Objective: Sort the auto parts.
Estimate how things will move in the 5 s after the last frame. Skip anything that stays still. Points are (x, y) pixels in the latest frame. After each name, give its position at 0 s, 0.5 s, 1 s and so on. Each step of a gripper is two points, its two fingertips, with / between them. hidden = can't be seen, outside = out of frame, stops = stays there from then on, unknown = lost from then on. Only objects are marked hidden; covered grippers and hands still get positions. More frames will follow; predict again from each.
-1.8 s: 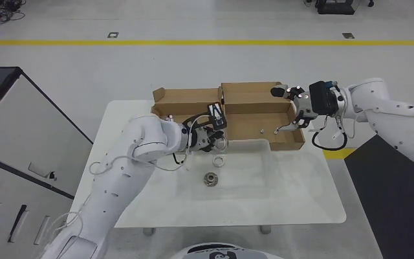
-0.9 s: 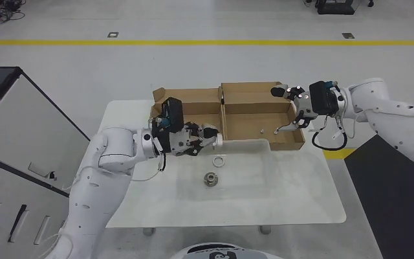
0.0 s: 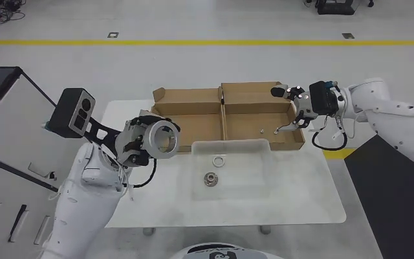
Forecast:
silver metal ring: (162, 139) (138, 145) (136, 143) (106, 135) (119, 137) (128, 140) (102, 139) (127, 135) (189, 114) (218, 106) (224, 110)
robot's left gripper: (169, 122)/(168, 123) (146, 126)/(146, 128) (143, 126)/(143, 128) (143, 120)/(142, 122) (114, 115)/(113, 116) (149, 126)/(148, 127) (111, 120)/(110, 121) (129, 115)/(128, 117) (200, 107)/(200, 108) (221, 95)/(221, 95) (223, 108)/(224, 108)

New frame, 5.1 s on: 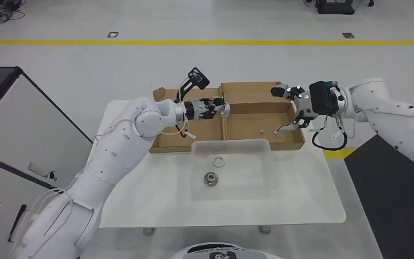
silver metal ring: (224, 111) (213, 115) (209, 124) (208, 130) stops
robot's left gripper: (223, 106)/(223, 107) (211, 111)/(211, 111) (207, 122)/(207, 122) (205, 127)/(205, 127) (200, 118)/(210, 133) (197, 100)/(214, 125) (208, 99)/(222, 127) (209, 125)/(223, 162) (211, 131)/(224, 169) (217, 141)/(231, 176) (221, 155)/(225, 170)

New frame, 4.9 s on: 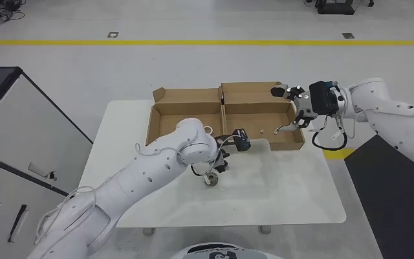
robot's left gripper: (222, 155)/(227, 172) (217, 154)/(221, 167) (217, 154)/(220, 165) (217, 152)/(220, 164) (216, 154)/(219, 169) (216, 155)/(219, 169) (216, 157)/(218, 169) (216, 157)/(218, 168) (216, 157)/(218, 168) (216, 160)/(217, 167) (219, 159)/(219, 159)

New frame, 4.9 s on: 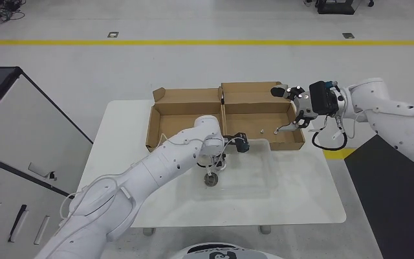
silver metal ring: (220, 164) (222, 162) (223, 155) (221, 158) (193, 157) (157, 155) (116, 152) (76, 149) (109, 146) (92, 135) (97, 131)
robot's left gripper: (219, 160)/(219, 161) (220, 156)/(221, 157) (224, 149)/(224, 150) (224, 148)/(224, 149) (200, 149)/(200, 150) (160, 138)/(160, 139) (162, 138)/(161, 140) (92, 127)/(91, 129) (146, 131)/(146, 133) (87, 110)/(86, 112) (125, 117)/(124, 118)

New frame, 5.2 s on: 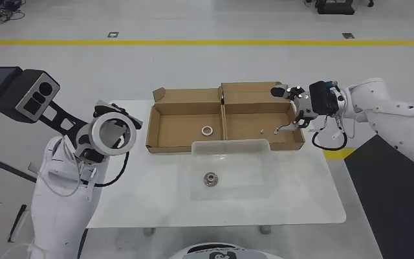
silver metal ring: (113, 134) (93, 128) (137, 117) (202, 97) (214, 100) (212, 109) (204, 115) (197, 122) (192, 128) stops
robot's left gripper: (124, 117)/(123, 118) (101, 108)/(100, 110) (144, 103)/(143, 104) (208, 83)/(208, 84) (220, 94)/(220, 94) (208, 106)/(209, 106) (202, 114)/(202, 114) (192, 119)/(192, 119) (188, 126)/(188, 127) (183, 122)/(190, 131) (180, 102)/(198, 126)

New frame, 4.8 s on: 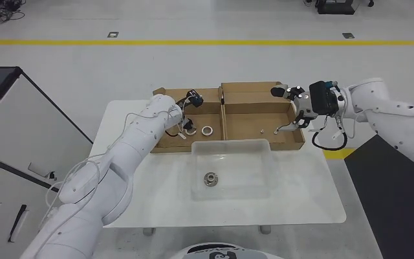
robot's left gripper: (177, 111)/(195, 131) (196, 98)/(209, 124) (205, 107)/(215, 142) (209, 121)/(218, 159) (211, 135)/(220, 174) (211, 139)/(220, 178) (211, 139)/(220, 178) (207, 142)/(217, 181) (203, 144)/(214, 180) (206, 159)/(209, 177) (206, 161)/(209, 180)

